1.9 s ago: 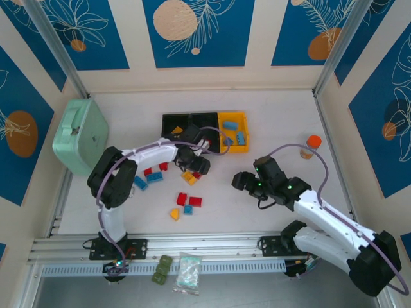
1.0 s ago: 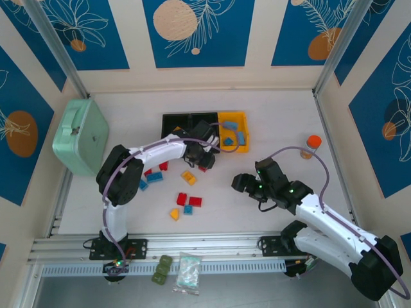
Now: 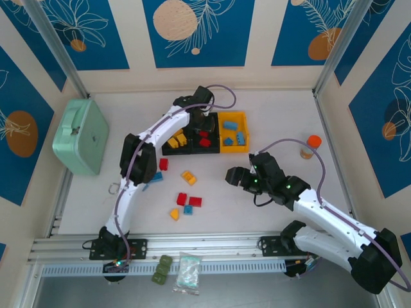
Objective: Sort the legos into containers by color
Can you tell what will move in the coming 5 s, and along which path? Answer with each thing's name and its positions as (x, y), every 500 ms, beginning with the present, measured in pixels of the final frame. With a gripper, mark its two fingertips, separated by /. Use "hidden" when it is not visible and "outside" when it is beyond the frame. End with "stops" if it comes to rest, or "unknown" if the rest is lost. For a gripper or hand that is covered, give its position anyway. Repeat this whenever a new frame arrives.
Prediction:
yellow lego brick: hidden hidden hidden hidden hidden hidden (278, 179) (276, 177) (275, 177) (266, 173) (233, 159)
robot's left gripper: (203, 128)/(209, 129) (202, 129)/(211, 131) (197, 128)/(208, 129) (180, 149)/(192, 151) (167, 169)/(179, 170) (176, 181)/(187, 181) (178, 181)/(189, 180) (178, 181)/(189, 181) (178, 181)/(189, 181) (178, 183)/(189, 182) (165, 183)/(176, 180)
robot's right gripper: (228, 176)/(242, 181) (231, 176)/(245, 182) (233, 177)/(246, 182) (230, 175)/(244, 179) (237, 168)/(253, 174) (267, 171)/(284, 180) (272, 173)/(283, 179) (269, 172)/(283, 178) (269, 174)/(284, 180) (266, 172)/(274, 175) (229, 149)/(237, 150)

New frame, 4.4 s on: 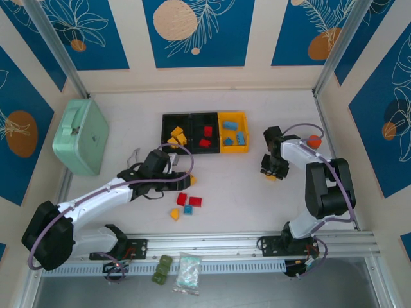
yellow lego brick: (272, 176) (239, 161) (206, 147) (173, 133) (172, 130) (171, 127) (171, 127) (171, 127) (171, 127) (171, 127) hidden
long yellow lego brick: (189, 178) (189, 178) (189, 178) (189, 178) (189, 178) (189, 178) (189, 178) (189, 178) (189, 178) (189, 174) (184, 147)
robot's left gripper: (178, 182)/(189, 182) (170, 184)/(181, 181) (146, 189)/(158, 184) (144, 195)/(156, 189) (145, 196)/(157, 190) (147, 192)/(159, 187) (149, 190)/(162, 185) (166, 184)/(181, 181) (181, 178)/(197, 176) (188, 177)/(195, 177) (183, 148)/(190, 148)
robot's right gripper: (268, 174)/(276, 177) (239, 153)/(247, 155) (190, 142)/(198, 142) (169, 130)/(177, 131) (170, 127)/(182, 128) (182, 130)/(195, 130) (204, 163)/(216, 163) (222, 178)/(236, 179) (231, 186)/(245, 189) (233, 184)/(246, 188) (228, 186)/(241, 189)

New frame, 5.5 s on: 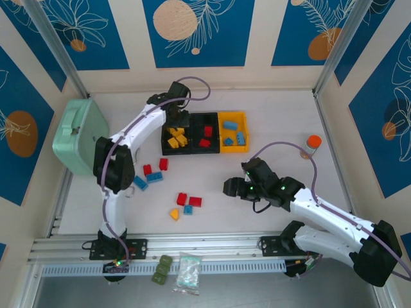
red lego brick: (182, 199) (182, 199) (182, 199) (182, 199) (182, 199) (182, 199) (178, 198) (192, 166) (206, 137) (206, 136) (213, 135)
robot's left gripper: (177, 123)/(183, 123) (176, 123)/(188, 123) (173, 126)/(185, 126) (166, 155)/(180, 156) (172, 189)/(187, 191) (175, 198)/(188, 200) (176, 196)/(182, 197) (190, 164)/(195, 165) (202, 135)/(208, 136) (204, 133)/(210, 135) (203, 132)/(214, 134)
robot's right gripper: (226, 188)/(239, 191) (229, 189)/(242, 192) (228, 190)/(241, 193) (218, 188)/(231, 189) (213, 191)/(227, 190) (213, 192)/(227, 191) (213, 192)/(227, 192) (225, 183)/(238, 184) (230, 186)/(244, 188) stops

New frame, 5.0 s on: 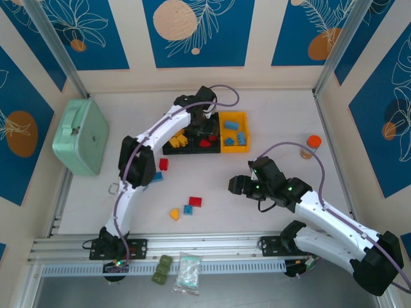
red lego brick: (195, 201) (195, 201) (195, 201) (195, 201) (195, 196) (200, 169) (202, 143) (202, 136) (202, 133) stops
robot's left gripper: (203, 132)/(213, 134) (184, 154)/(197, 156) (178, 187)/(197, 188) (185, 201)/(203, 203) (191, 198)/(200, 200) (195, 167)/(204, 168) (198, 139)/(207, 140) (197, 129)/(207, 131) (195, 130)/(208, 133) (186, 133)/(200, 136) (163, 169)/(178, 171)
robot's right gripper: (232, 186)/(245, 189) (228, 187)/(241, 189) (217, 197)/(232, 195) (221, 200)/(235, 197) (222, 201)/(236, 199) (224, 197)/(238, 195) (227, 188)/(242, 189) (227, 185)/(242, 186) (227, 185)/(242, 187) (225, 185)/(240, 186) (211, 186)/(227, 186)

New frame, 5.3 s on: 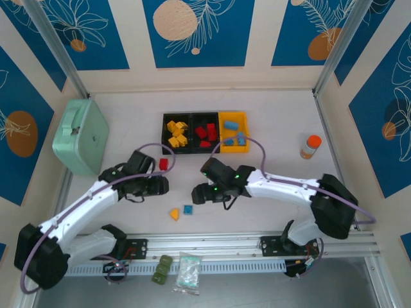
small blue lego brick: (187, 210) (189, 210) (190, 210) hidden hidden (232, 131) stops
robot's left gripper: (150, 189)/(165, 187) (146, 199)/(159, 193) (146, 202)/(159, 196) (154, 199)/(166, 192) (172, 190)/(184, 186) (178, 188)/(191, 185) (172, 189)/(185, 186) (160, 190)/(175, 186) (143, 182)/(159, 177) (141, 172)/(156, 167) (143, 167)/(155, 165)
robot's right gripper: (197, 199)/(213, 197) (184, 210)/(199, 206) (190, 209)/(199, 207) (205, 194)/(211, 193) (226, 154)/(232, 155) (230, 130)/(236, 131) (227, 129)/(237, 132) (226, 127)/(237, 130) (217, 163)/(229, 163) (212, 180)/(224, 179) (213, 181)/(224, 181)

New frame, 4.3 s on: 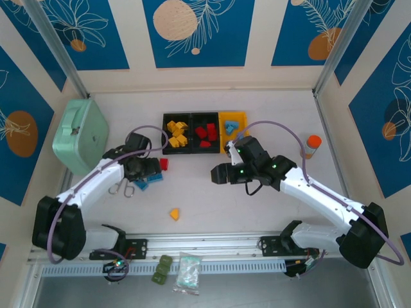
red lego brick: hidden hidden hidden (147, 170) (147, 170) (148, 166) (174, 148) (195, 142) (202, 139) stops
robot's left gripper: (140, 174)/(155, 170) (144, 168)/(157, 165) (143, 166)/(154, 164) (139, 162)/(152, 159) (143, 168)/(152, 167) (145, 164)/(151, 163) (172, 144)/(178, 144) (198, 137)/(203, 138) (200, 139)/(209, 139) (194, 136)/(206, 137) (170, 155)/(184, 156)
robot's right gripper: (213, 176)/(225, 175) (213, 182)/(224, 181) (212, 181)/(224, 180) (210, 182)/(222, 181) (211, 181)/(222, 181) (211, 182)/(223, 182) (220, 181)/(231, 182) (227, 184)/(239, 186) (230, 182)/(241, 185) (229, 183)/(240, 185) (220, 183)/(232, 185)

